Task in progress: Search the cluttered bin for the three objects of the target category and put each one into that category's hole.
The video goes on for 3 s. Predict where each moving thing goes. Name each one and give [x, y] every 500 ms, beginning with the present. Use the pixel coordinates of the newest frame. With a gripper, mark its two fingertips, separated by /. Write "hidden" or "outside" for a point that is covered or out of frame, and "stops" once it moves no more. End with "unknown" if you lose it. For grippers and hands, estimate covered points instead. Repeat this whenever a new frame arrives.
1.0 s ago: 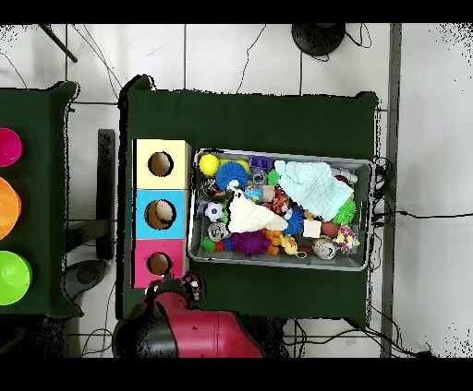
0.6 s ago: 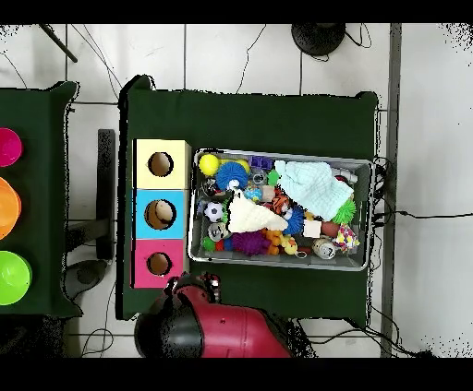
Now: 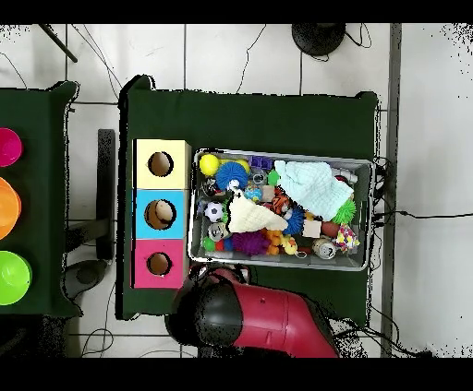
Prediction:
gripper: [215, 266]/[233, 265] [213, 246]/[230, 245] [203, 227]/[221, 225] [210, 210]/[229, 208] [224, 185]/[244, 183] [249, 175]/[267, 173] [262, 175]/[279, 174]

